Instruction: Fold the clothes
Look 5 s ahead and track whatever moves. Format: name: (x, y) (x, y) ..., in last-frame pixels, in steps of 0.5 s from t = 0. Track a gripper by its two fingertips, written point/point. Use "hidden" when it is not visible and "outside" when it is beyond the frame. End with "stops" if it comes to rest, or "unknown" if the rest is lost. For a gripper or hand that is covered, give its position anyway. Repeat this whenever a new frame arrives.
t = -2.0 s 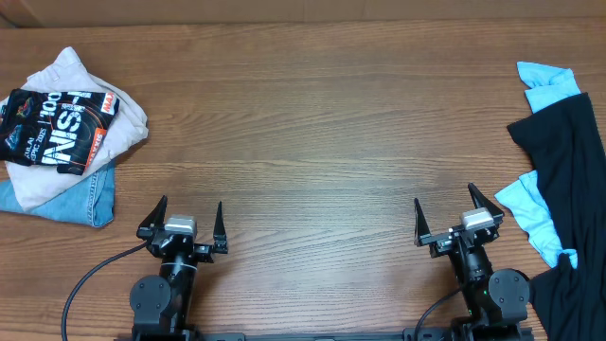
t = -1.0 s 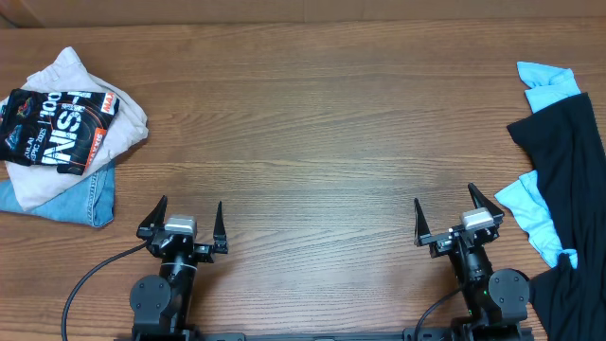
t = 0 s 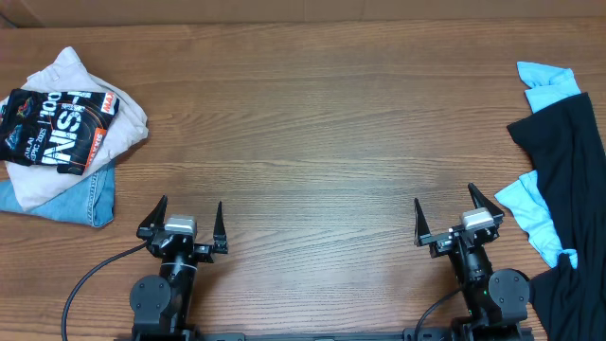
robot's left gripper: (168, 198)/(220, 203) (168, 198)/(220, 203) (167, 203)/(218, 206) (156, 191)/(211, 193) (156, 183)/(211, 185) stops
robot's right gripper: (416, 201)/(467, 186) (414, 202)/(465, 187) (427, 200)/(477, 194) (447, 180)/(502, 179) (438, 174)/(490, 181) (512, 201)/(543, 244) (528, 254)/(537, 301) (537, 287)/(537, 289) (523, 276)/(523, 276) (486, 168)/(486, 168) (490, 198)/(508, 226)

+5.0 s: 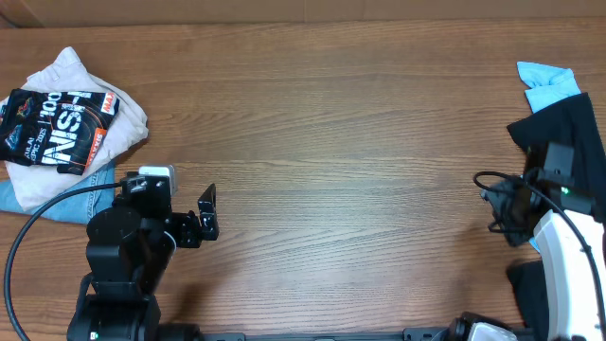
black t-shirt: (571, 214) (571, 214) (572, 212) (565, 199) (524, 171) (475, 169) (466, 170) (466, 170) (466, 170) (455, 163) (398, 132)
light blue shirt: (557, 188) (557, 188) (557, 188) (557, 199) (554, 204) (530, 208) (528, 210) (528, 210) (528, 210) (516, 207) (455, 191)
robot's left gripper: (158, 185)/(213, 187) (158, 185)/(213, 187) (158, 185)/(213, 187) (158, 185)/(213, 187) (158, 186)/(213, 187) (158, 185)/(213, 187) (194, 155)/(242, 162) (294, 160)/(330, 163) (318, 156)/(347, 149) (338, 134)/(338, 134) (276, 35)/(277, 35)
robot's right gripper: (490, 198)/(508, 226) (512, 253)/(520, 283) (520, 271)/(521, 271) (534, 183)/(534, 184) (385, 129)/(386, 129) (310, 131)/(314, 131) (411, 115)/(451, 123) (473, 144)/(525, 168) stops

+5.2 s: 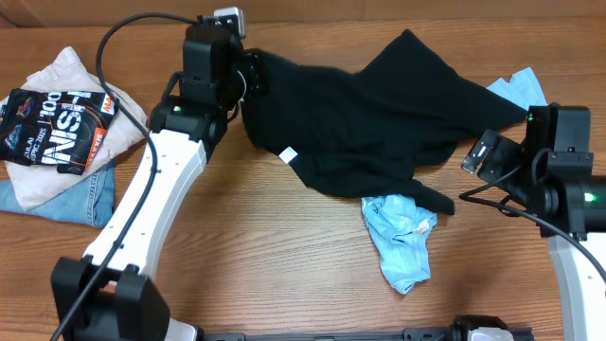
black t-shirt: (376, 119) (379, 123) (379, 123) (379, 123) (368, 114) (357, 106) (356, 109) (352, 112) (348, 117) (352, 123) (352, 123)
light blue shirt: (431, 185) (431, 185) (431, 185) (431, 185) (417, 181) (403, 178) (408, 180) (459, 155) (548, 108) (554, 141) (564, 182)
robot's left gripper: (254, 59)/(254, 59) (208, 73)/(254, 68) (321, 159)/(363, 162) (362, 187)/(381, 183) (349, 154)/(350, 154) (307, 116)/(308, 116) (302, 119)/(304, 119) (289, 139)/(289, 139) (278, 147)/(278, 147) (276, 152)/(276, 152) (276, 152)/(276, 152)
robot's right gripper: (473, 153)/(525, 177) (465, 158)/(516, 181) (465, 159)/(516, 181) (465, 158)/(516, 181) (452, 163)/(500, 184) (380, 196)/(422, 201) (354, 194)/(390, 188) (454, 171)/(455, 171) outside outside outside

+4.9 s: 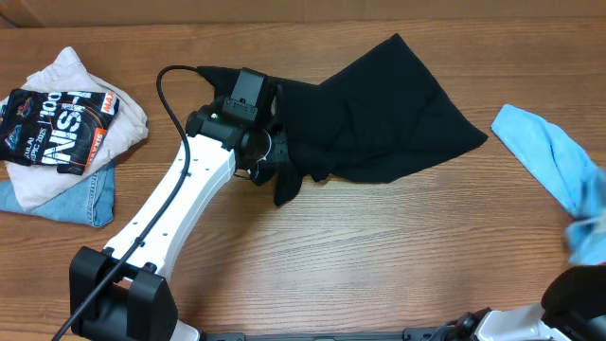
black t-shirt: (352, 123) (352, 123) (352, 123) (352, 123) (352, 123) (352, 123) (352, 123) (352, 123) (352, 123) (348, 123) (328, 122)
light blue shirt: (562, 180) (568, 189) (568, 189) (568, 189) (569, 189) (570, 189) (578, 173) (587, 143) (584, 156) stops
robot's left gripper: (276, 152)/(276, 152) (276, 152)/(276, 152) (276, 152)/(276, 152) (275, 152)/(276, 152) (275, 153)/(276, 152) (274, 155)/(276, 155) (275, 154)/(276, 154) (274, 154)/(277, 154) (272, 155)/(276, 154) (270, 154)/(272, 153) (236, 136)/(241, 135)
robot's right gripper: outside (604, 108)/outside (531, 126)/(539, 133) (517, 140)/(526, 146) (531, 121)/(542, 129) (524, 125)/(544, 141) (555, 103)/(556, 104) (604, 26)/outside (560, 63)/(591, 91) (520, 93)/(552, 114) (503, 103)/(538, 122)

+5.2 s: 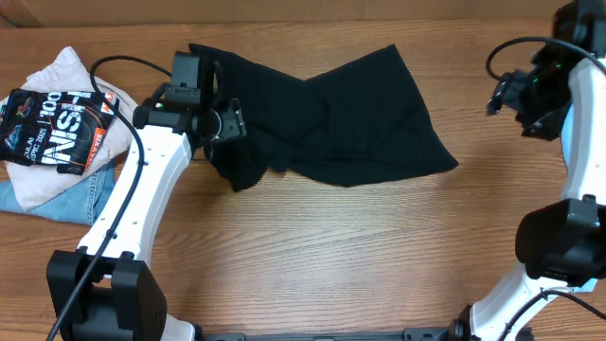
robot's left gripper: (208, 131)/(240, 122) (214, 149)/(238, 141) (229, 136)/(249, 126) (232, 139)/(250, 130) (240, 134)/(257, 126) (232, 133)/(248, 125) (234, 132)/(239, 129) (230, 143)/(231, 143) (225, 155)/(225, 155) stops
robot's right gripper: (485, 118)/(520, 135) (474, 122)/(509, 137) (474, 121)/(509, 136) (475, 121)/(510, 136) (475, 120)/(510, 136) (475, 120)/(510, 135) (475, 120)/(510, 135) (469, 121)/(509, 138) (446, 151)/(475, 166) (437, 160)/(456, 172) (446, 163)/(446, 164)

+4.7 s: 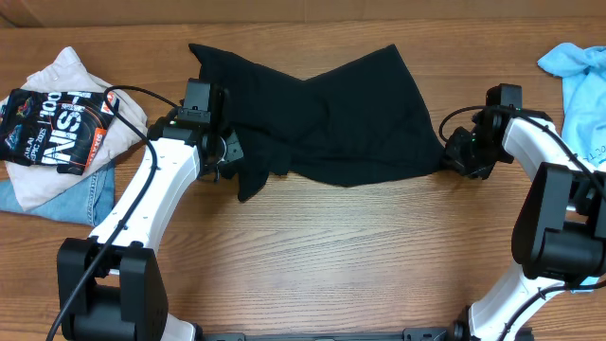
black t-shirt: (320, 122) (320, 122) (320, 112) (327, 140) (340, 180) (312, 89) (301, 36) (331, 92) (334, 123) (326, 140) (323, 150)
robot's left gripper: (225, 155)/(225, 155) (225, 155)/(225, 155) (186, 119)/(186, 119) (84, 126)/(84, 126) (95, 92)/(95, 92) outside outside (214, 134)/(214, 134) (229, 210)/(229, 210) (187, 210)/(187, 210) (186, 225)/(186, 225)
robot's right gripper: (441, 161)/(451, 167) (446, 171)/(446, 171) (502, 111)/(503, 112) (604, 103)/(604, 103) outside (519, 16)/(520, 16) outside (504, 121)/(504, 121) (481, 190)/(481, 190) (493, 212)/(493, 212) (489, 222)/(489, 223)

